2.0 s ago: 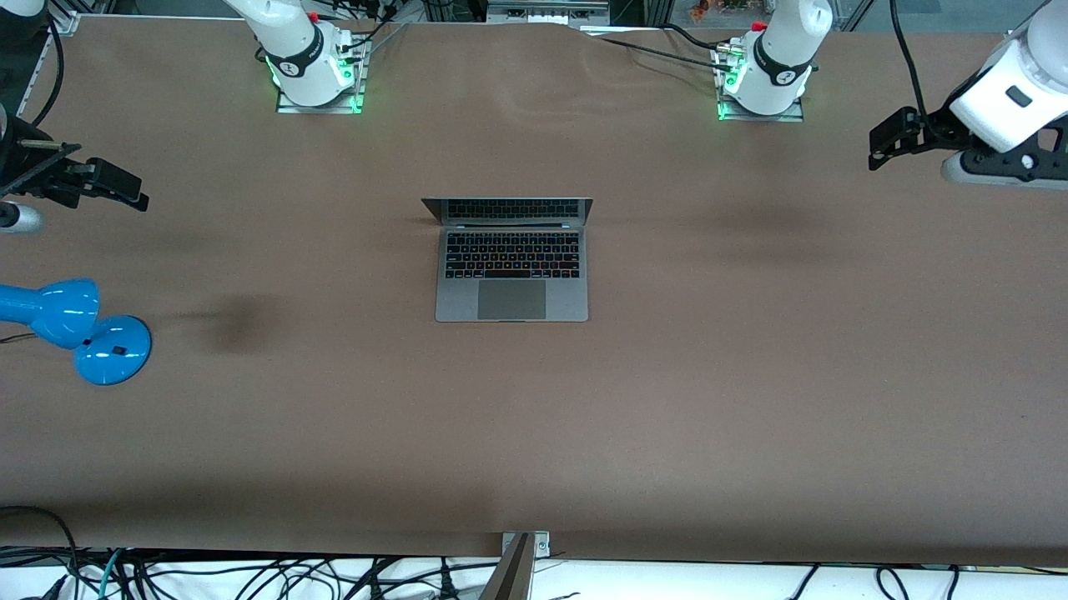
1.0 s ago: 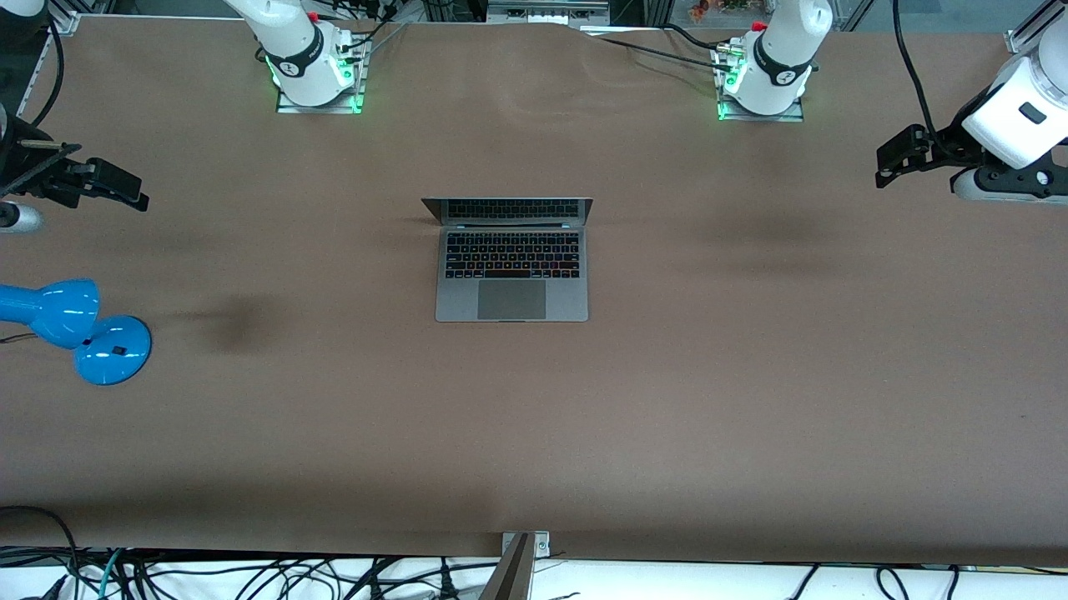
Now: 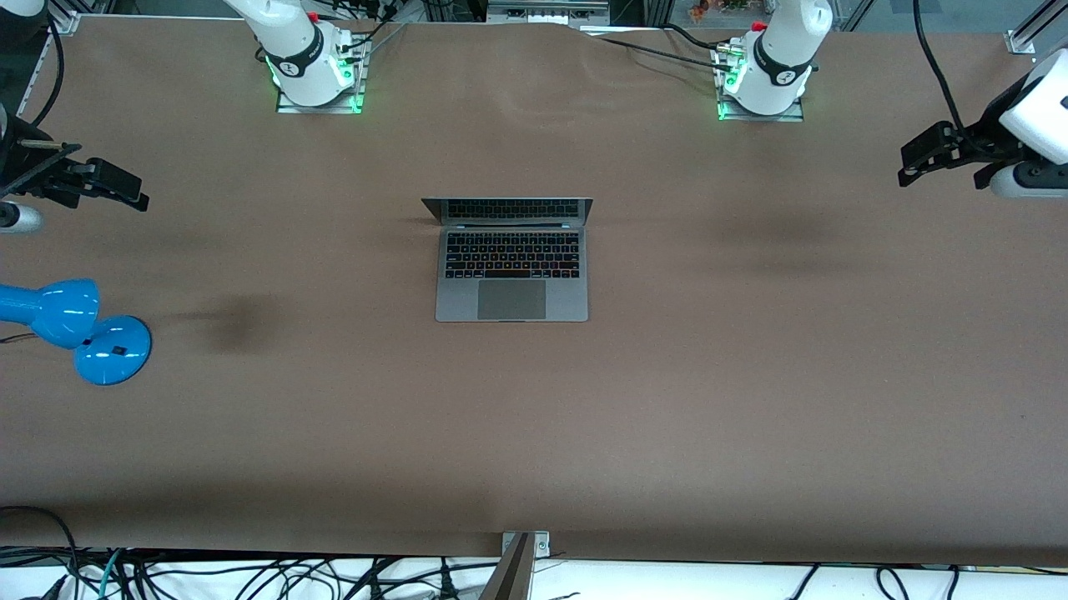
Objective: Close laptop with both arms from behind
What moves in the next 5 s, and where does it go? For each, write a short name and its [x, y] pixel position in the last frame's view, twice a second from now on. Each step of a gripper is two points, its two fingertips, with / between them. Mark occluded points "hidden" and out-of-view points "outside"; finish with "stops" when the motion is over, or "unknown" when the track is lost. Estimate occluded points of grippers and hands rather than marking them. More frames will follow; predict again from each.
robot's left gripper: [902, 180]/[972, 181] [879, 185]/[945, 187] [837, 181]/[898, 186] [748, 167]/[808, 168] [663, 162]/[720, 159] [610, 167]/[656, 160] [610, 163]/[616, 162] [599, 173]/[600, 173] [588, 185]/[589, 185] [581, 209]/[582, 209] [579, 243]/[579, 243]
robot's right gripper: [79, 202]/[143, 205] [79, 202]/[143, 205] [101, 195]/[165, 195] [201, 184]/[261, 174] [328, 169]/[383, 163] [401, 151]/[444, 148] [428, 156]/[432, 156] [451, 181]/[452, 181] [451, 207]/[451, 207] [452, 245]/[453, 245] [449, 286]/[450, 286]

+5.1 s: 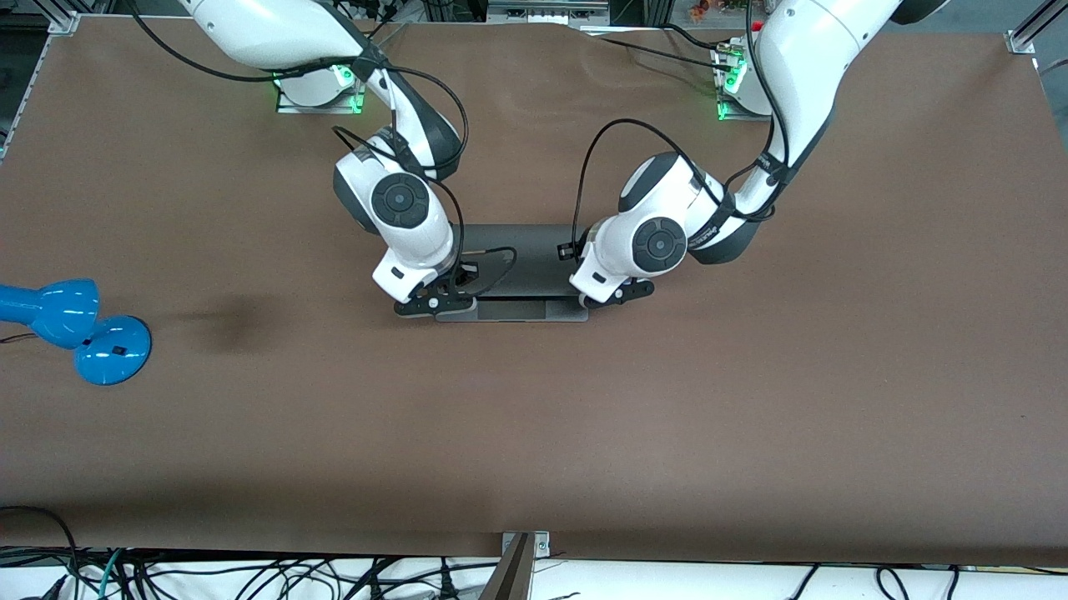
robot's left gripper: [579, 247]/[579, 247] [579, 269]/[580, 269] [580, 278]/[580, 278] [579, 283]/[580, 283] [576, 290]/[588, 286] [595, 298]/[636, 284] [665, 255]/[717, 242] [732, 214]/[793, 201] [811, 193]/[875, 185] [806, 182]/[869, 177] [838, 198]/[905, 197]
robot's right gripper: [449, 289]/[449, 289] [444, 304]/[444, 304] [455, 313]/[456, 313] [460, 320]/[460, 319] [413, 325]/[442, 325] [333, 316]/[383, 319] [216, 317]/[269, 318] [108, 295]/[170, 293] [31, 224]/[101, 229] [46, 179]/[113, 183] [61, 185]/[127, 188]

